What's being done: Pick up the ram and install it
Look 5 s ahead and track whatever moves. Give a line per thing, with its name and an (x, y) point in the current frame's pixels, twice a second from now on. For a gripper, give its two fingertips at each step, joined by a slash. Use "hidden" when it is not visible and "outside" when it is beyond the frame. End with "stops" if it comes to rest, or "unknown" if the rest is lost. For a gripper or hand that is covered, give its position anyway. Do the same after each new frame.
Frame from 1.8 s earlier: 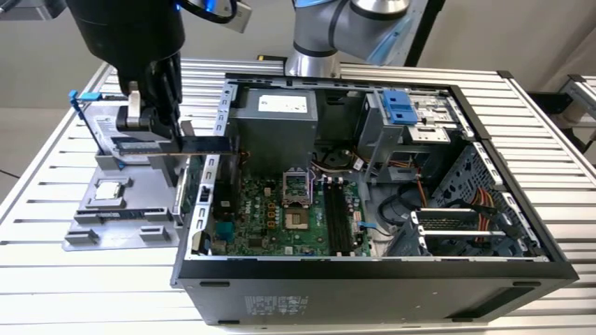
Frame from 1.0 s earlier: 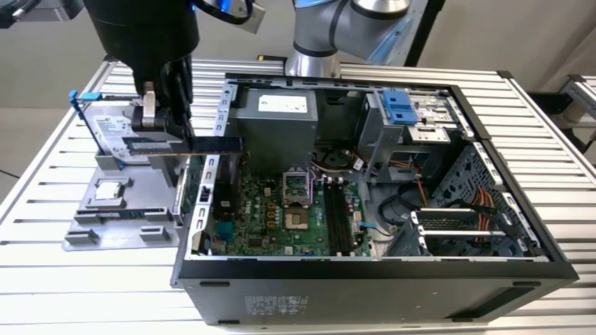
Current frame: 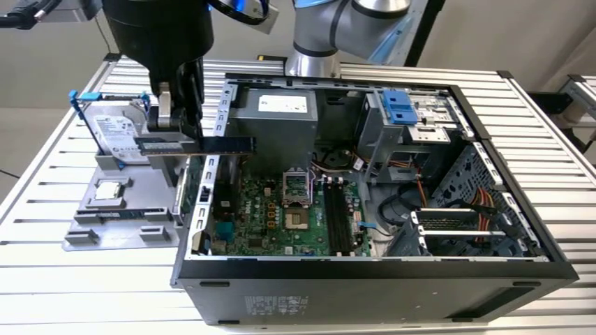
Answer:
RAM stick: (196, 146) (199, 146) (202, 146) (205, 146) (207, 146) (211, 146) (215, 146) (220, 146) (223, 146) stops
gripper: (197, 147)/(197, 147) (201, 147)/(201, 147) (203, 147)/(203, 147) (206, 147)/(206, 147) (208, 148)/(208, 148) (211, 148)/(211, 148) (215, 148)/(215, 148) (220, 148)/(220, 148) (223, 148)/(223, 148) stops

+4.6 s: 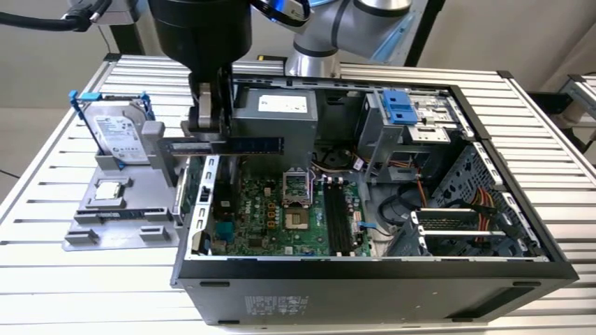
RAM stick: (224, 146) (226, 146) (228, 146) (230, 146) (233, 146) (237, 146) (241, 146) (246, 146) (253, 146) (258, 146) (261, 146)
gripper: (225, 148)/(225, 148) (226, 148)/(226, 148) (228, 148)/(228, 148) (229, 148)/(229, 148) (231, 148)/(231, 148) (234, 148)/(234, 148) (239, 148)/(239, 148) (247, 148)/(247, 148) (254, 148)/(254, 148) (258, 148)/(258, 148) (262, 148)/(262, 148)

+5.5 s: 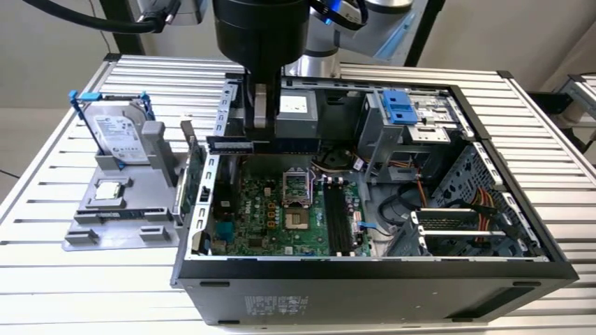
RAM stick: (264, 145) (266, 145) (268, 145) (269, 145) (271, 145) (272, 144) (275, 144) (279, 144) (282, 144) (286, 144) (289, 144)
gripper: (264, 148)/(264, 148) (265, 148)/(265, 148) (268, 147)/(268, 147) (269, 147)/(269, 147) (270, 147)/(270, 147) (272, 147)/(272, 147) (275, 146)/(275, 146) (279, 147)/(279, 147) (282, 147)/(282, 147) (285, 147)/(285, 147) (288, 147)/(288, 147)

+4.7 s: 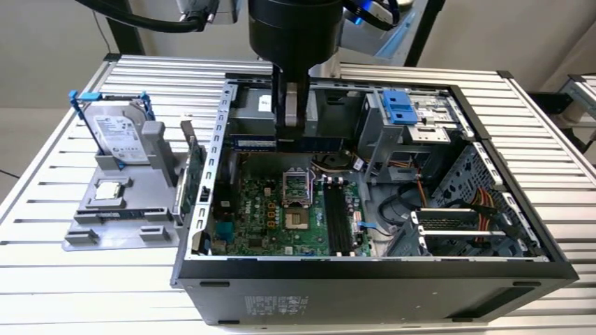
RAM stick: (287, 144) (290, 144) (295, 144) (301, 144) (306, 144) (309, 144) (312, 144) (314, 144) (316, 144) (320, 144) (326, 144)
gripper: (286, 147)/(286, 147) (289, 147)/(289, 147) (293, 147)/(293, 147) (300, 147)/(300, 147) (305, 146)/(305, 146) (308, 146)/(308, 146) (310, 146)/(310, 146) (311, 146)/(311, 146) (314, 146)/(314, 146) (318, 146)/(318, 146) (324, 147)/(324, 147)

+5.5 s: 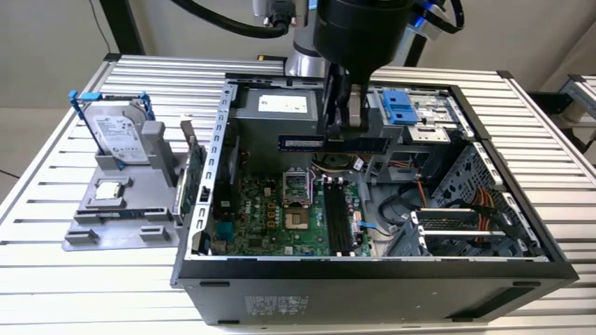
RAM stick: (333, 144) (338, 144) (343, 144) (349, 144) (353, 144) (356, 144) stops
gripper: (330, 147)/(330, 147) (336, 147)/(336, 147) (341, 147)/(341, 147) (346, 147)/(346, 147) (350, 147)/(350, 147) (354, 147)/(354, 147) stops

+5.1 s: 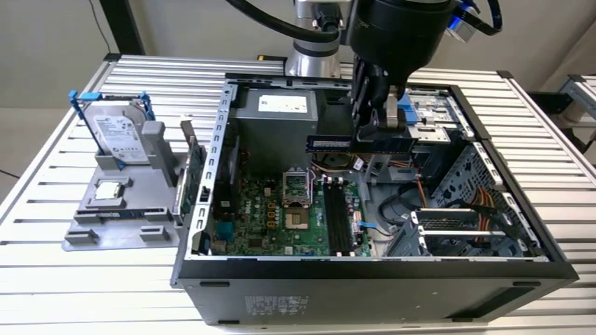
RAM stick: (360, 144) (360, 144) (360, 144) (360, 144) (360, 144) (364, 144) (366, 144) (368, 143) (370, 143) (370, 138) (369, 133)
gripper: (357, 147)/(357, 147) (358, 147)/(358, 147) (358, 147)/(358, 147) (358, 147)/(358, 147) (358, 147)/(358, 147) (360, 147)/(360, 147) (363, 147)/(363, 147) (364, 146)/(364, 146) (366, 145)/(366, 145) (366, 141)/(366, 141) (364, 132)/(364, 132)

